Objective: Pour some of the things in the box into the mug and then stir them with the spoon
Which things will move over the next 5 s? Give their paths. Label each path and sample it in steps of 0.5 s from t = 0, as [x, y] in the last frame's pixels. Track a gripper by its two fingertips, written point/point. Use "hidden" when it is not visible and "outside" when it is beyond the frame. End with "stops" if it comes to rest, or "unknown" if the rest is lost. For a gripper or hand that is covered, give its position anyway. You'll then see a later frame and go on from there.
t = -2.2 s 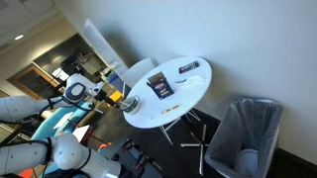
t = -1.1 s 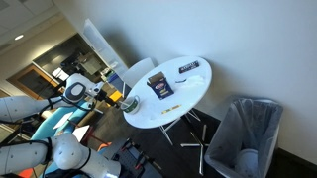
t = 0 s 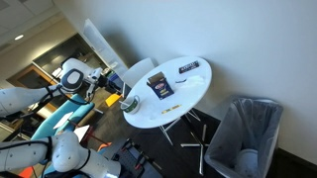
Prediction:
gripper: [121, 94]/[120, 89] [130, 88]/[132, 81] [139, 83]/[140, 75] [140, 80]/[142, 70] [151, 75]/[153, 65] [167, 80]/[168, 69] [168, 88]/[170, 78] [168, 92]/[170, 83] [168, 94]/[170, 84] [169, 96]/[170, 87] [169, 93]/[170, 83]

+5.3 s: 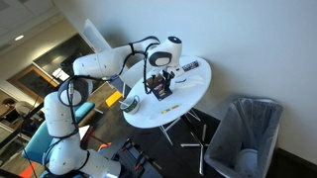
blue pasta box: [159, 88] [159, 88] [158, 88] [157, 87] [150, 81] [140, 72] [136, 76] [134, 85] [133, 92] [135, 89] [135, 89]
gripper: [167, 93]/[168, 84] [167, 96]/[167, 88] [168, 95]/[168, 91] [167, 93]/[167, 90] [160, 85]/[160, 82] [150, 73]/[150, 71] [146, 71]/[146, 69] [144, 84]/[143, 82] [143, 93]/[143, 90] [145, 89]/[145, 86] [145, 87]/[145, 85]

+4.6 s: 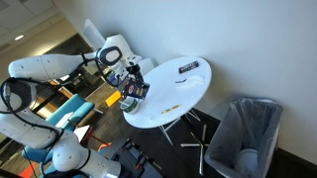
gripper: [145, 88]/[145, 86] [145, 87]/[145, 85] [142, 87]/[142, 85] [140, 87]/[140, 85] [140, 86]/[140, 84] [139, 84]/[139, 82] [138, 83]/[138, 80] [136, 83]/[137, 81] stops

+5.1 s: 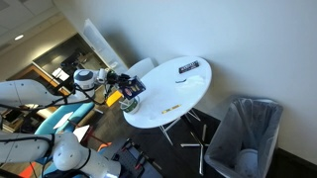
blue pasta box: [131, 89] [132, 89] [132, 91] [133, 90] [134, 88] [134, 86] [135, 83] [138, 80] [145, 77] [152, 78] [158, 81]
gripper: [135, 82]/[135, 80] [136, 84]/[136, 81] [137, 87]/[138, 84] [139, 86]/[140, 83] [141, 86]/[142, 83] [144, 85]/[145, 82] [144, 83]/[145, 80] [147, 82]/[149, 78] [151, 81]/[153, 77] [158, 84]/[161, 80] [164, 89]/[166, 86]

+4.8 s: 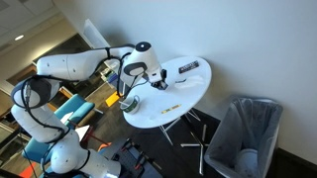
blue pasta box: [157, 80] [159, 82] [161, 84] stops
gripper: [162, 88]/[164, 84] [165, 90]/[168, 87] [164, 91]/[169, 86] [163, 93]/[170, 83] [158, 88]/[165, 77] [149, 77]/[155, 66] [129, 83]/[133, 74] [124, 94]/[124, 87] [122, 99]/[121, 92] [121, 101]/[121, 94] [119, 107]/[120, 99]

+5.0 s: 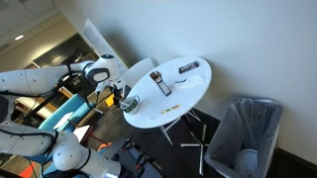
gripper: [119, 107]/[120, 99] [121, 107]/[123, 98] [121, 107]/[122, 97] [119, 107]/[121, 98] [119, 107]/[122, 99] [121, 104]/[122, 102] [121, 101]/[121, 101] [117, 96]/[117, 96] [116, 94]/[116, 94] [117, 95]/[117, 94] [118, 96]/[118, 95]

